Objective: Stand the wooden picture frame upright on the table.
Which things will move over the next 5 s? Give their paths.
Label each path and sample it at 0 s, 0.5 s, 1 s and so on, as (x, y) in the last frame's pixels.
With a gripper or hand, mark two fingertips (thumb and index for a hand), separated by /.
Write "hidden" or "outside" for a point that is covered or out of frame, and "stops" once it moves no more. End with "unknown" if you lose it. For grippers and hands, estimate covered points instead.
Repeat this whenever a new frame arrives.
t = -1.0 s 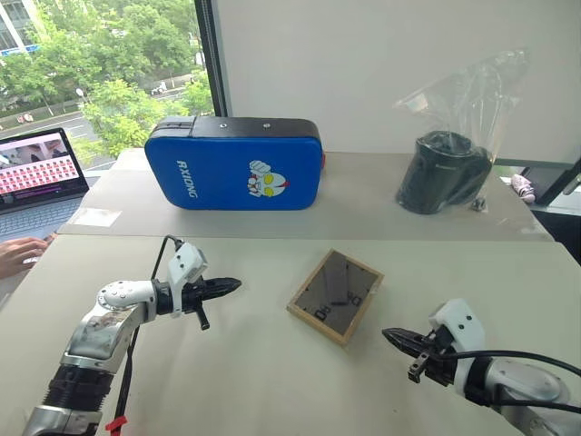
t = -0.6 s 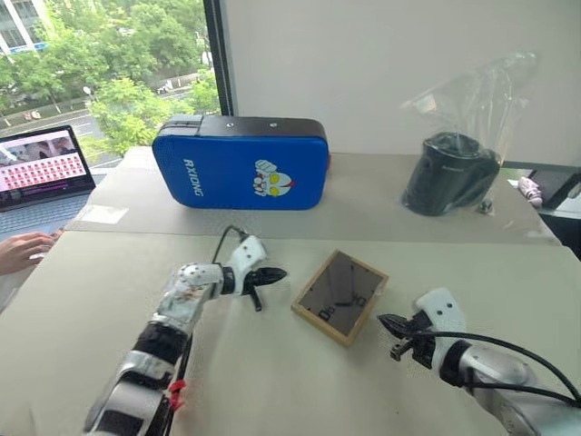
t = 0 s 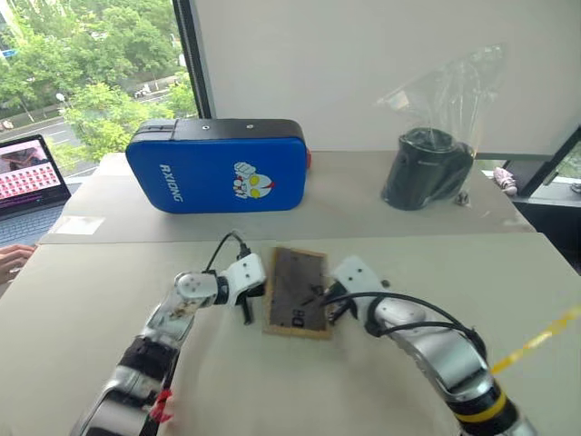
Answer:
wooden picture frame: (298, 292) (263, 315) (261, 312) (258, 314) (268, 312) (270, 312) (269, 309) (271, 310) (269, 311) (273, 314) (274, 314)
left gripper: (277, 285)/(276, 288) (238, 312)/(237, 314) (229, 287)/(228, 289) (201, 293)/(200, 301) (206, 300)/(203, 338) (251, 298)/(241, 331) (256, 314)/(249, 331) (257, 316)/(250, 332) (256, 317)/(249, 334) (261, 321)/(252, 337) (262, 321)/(253, 337)
right gripper: (320, 302)/(320, 305) (296, 311)/(297, 313) (294, 319)/(295, 322) (292, 323)/(293, 325) (304, 323)/(305, 325) (300, 330)/(301, 332) (301, 328)/(302, 330) (271, 275)/(275, 271) (252, 304)/(265, 279) (247, 318)/(259, 296) (323, 297)/(335, 269)
human hand: (20, 269)/(35, 250) (21, 270)/(35, 251) (24, 271)/(37, 252) (24, 269)/(38, 250) (42, 261)/(57, 240) (54, 263)/(70, 243) (50, 263)/(65, 244) stops

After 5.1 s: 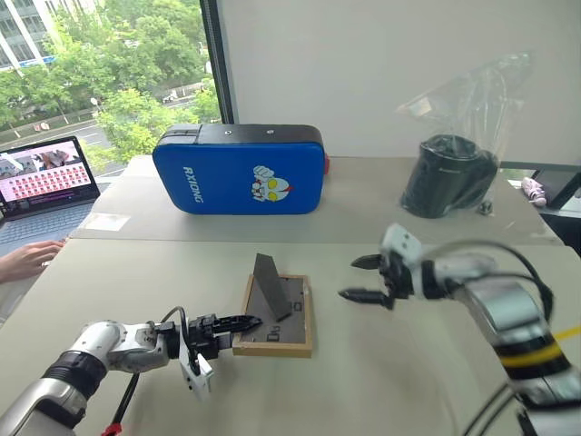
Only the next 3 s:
wooden picture frame: (274, 314) (272, 311) (271, 308) (285, 277) (309, 247) (311, 269) (308, 282)
left gripper: (262, 321)/(253, 337) (260, 318)/(252, 335) (249, 300)/(246, 324) (211, 279)/(225, 310) (181, 287)/(210, 309) (185, 291)/(217, 308) (182, 292)/(216, 300)
right gripper: (339, 292)/(350, 263) (304, 308)/(311, 342) (287, 310)/(294, 330) (300, 279)/(307, 285) (331, 251)/(338, 239) (357, 278)/(367, 265) (371, 290)/(390, 281)

